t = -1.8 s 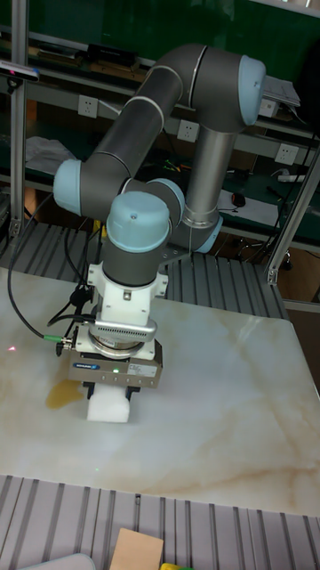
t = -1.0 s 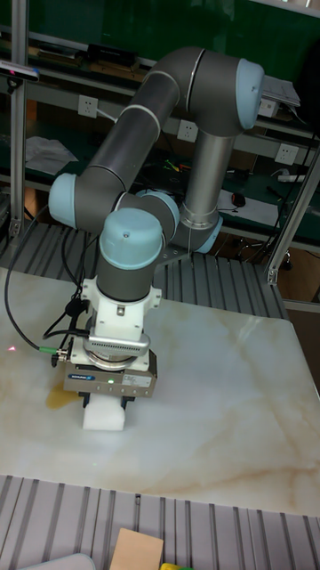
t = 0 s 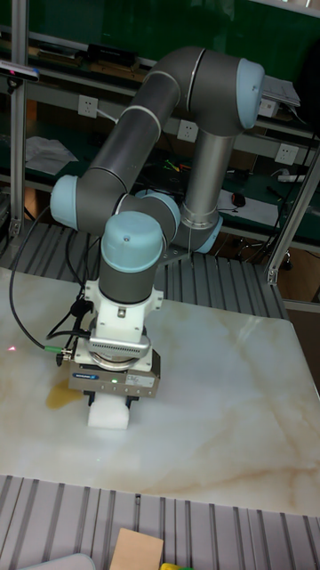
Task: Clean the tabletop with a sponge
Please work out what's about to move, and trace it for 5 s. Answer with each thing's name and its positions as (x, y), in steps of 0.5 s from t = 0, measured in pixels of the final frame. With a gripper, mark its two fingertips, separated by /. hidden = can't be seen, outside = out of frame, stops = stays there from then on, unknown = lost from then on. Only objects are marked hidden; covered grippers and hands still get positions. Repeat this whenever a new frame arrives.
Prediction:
white sponge: (109, 410) (109, 407) (108, 405) (107, 405) (105, 404) (102, 403) (100, 402) (97, 402) (94, 401) (91, 400) (88, 399)
robot gripper: (91, 406)/(127, 409) (91, 403)/(128, 406) (90, 401)/(127, 404) (88, 400)/(125, 404) (86, 400)/(122, 403) (83, 399)/(120, 402) (81, 398)/(118, 401) (79, 397)/(115, 400) (76, 396)/(113, 399) (74, 396)/(110, 398) (70, 395)/(106, 397)

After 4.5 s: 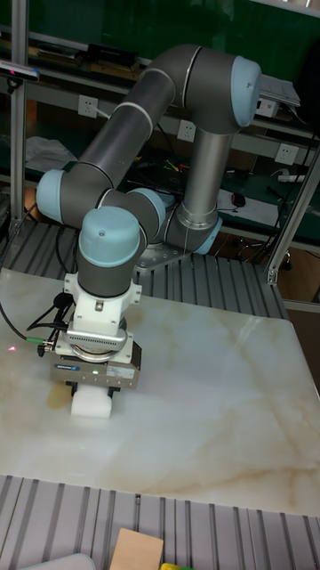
white sponge: (91, 400) (88, 399) (84, 399) (81, 398) (76, 396) (72, 395) (74, 396) (81, 399) (84, 400) (86, 401) (82, 401)
robot gripper: (74, 396)/(110, 398) (70, 395)/(106, 397) (66, 394)/(103, 396) (62, 393)/(99, 395) (58, 392)/(95, 394) (53, 391)/(91, 392) (56, 392)/(93, 394) (63, 394)/(100, 397) (66, 396)/(103, 398) (68, 397)/(105, 400) (64, 397)/(101, 399)

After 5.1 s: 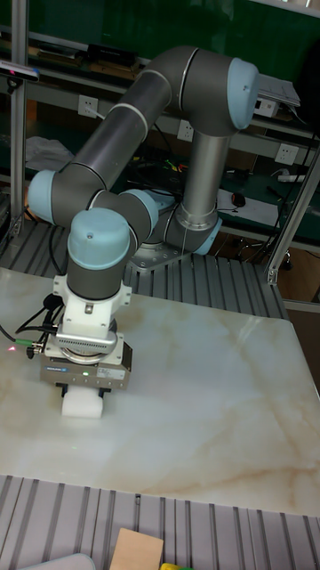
white sponge: (82, 401) (78, 400) (73, 398) (69, 397) (63, 396) (57, 394) (51, 392) (42, 388) (33, 383) (26, 379) (43, 376)
robot gripper: (64, 397)/(101, 399) (59, 396)/(96, 398) (54, 394)/(91, 397) (50, 393)/(87, 395) (44, 392)/(82, 394) (38, 391)/(76, 392) (32, 389)/(70, 389) (23, 385)/(61, 385) (14, 380)/(52, 380) (6, 376)/(45, 376) (23, 372)/(63, 373)

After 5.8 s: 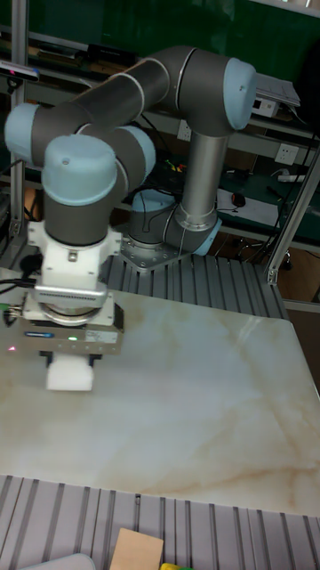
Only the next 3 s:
white sponge: (70, 371) (96, 375) (128, 380) (128, 383) (121, 389) (115, 396) (110, 402)
robot gripper: (49, 366)/(91, 368) (75, 371)/(116, 372) (108, 377)/(148, 378) (107, 380)/(147, 381) (100, 386)/(141, 387) (93, 393)/(134, 394) (88, 399)/(130, 399)

